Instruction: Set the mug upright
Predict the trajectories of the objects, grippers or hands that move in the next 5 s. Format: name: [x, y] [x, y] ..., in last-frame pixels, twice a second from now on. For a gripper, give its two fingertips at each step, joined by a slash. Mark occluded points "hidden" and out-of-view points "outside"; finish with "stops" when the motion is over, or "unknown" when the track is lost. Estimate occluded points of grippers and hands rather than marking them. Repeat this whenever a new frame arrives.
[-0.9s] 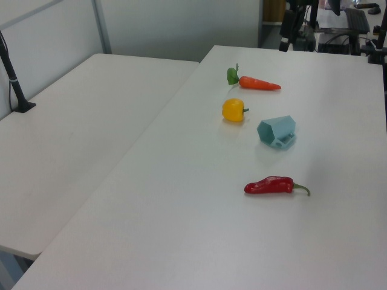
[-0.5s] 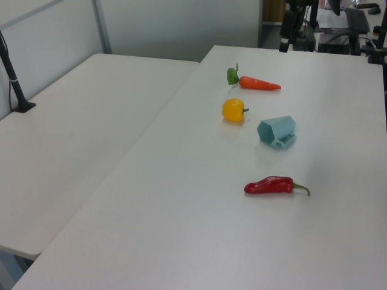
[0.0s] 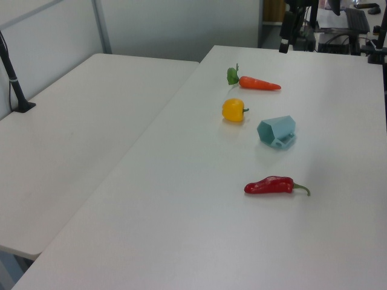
light blue mug: [276, 132] [276, 132] [276, 132] [276, 132] [276, 132] [276, 132] [276, 132] [279, 131] [276, 124] [266, 113] [259, 101]
gripper: [290, 45]/[282, 53] [287, 55]/[275, 64] [272, 82]/[251, 95] [262, 114]/[241, 130] [262, 119]/[243, 137] [274, 118]/[258, 138] [280, 116]/[269, 134] [280, 118]/[277, 124] [279, 117]/[278, 118] [270, 108]/[269, 109] [256, 89]/[255, 90]

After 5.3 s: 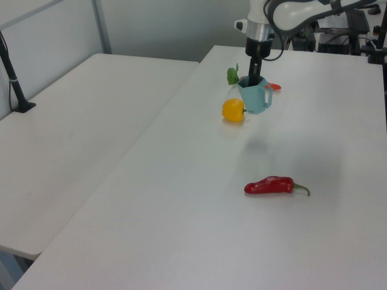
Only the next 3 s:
light blue mug: [255, 95] [268, 104] [263, 118] [260, 129] stops
gripper: [251, 92]/[251, 93] [259, 102]/[260, 103] [255, 116]/[256, 117] [251, 126]/[252, 127] [247, 119]/[252, 128] [256, 84]/[261, 91] [296, 45]/[292, 54]

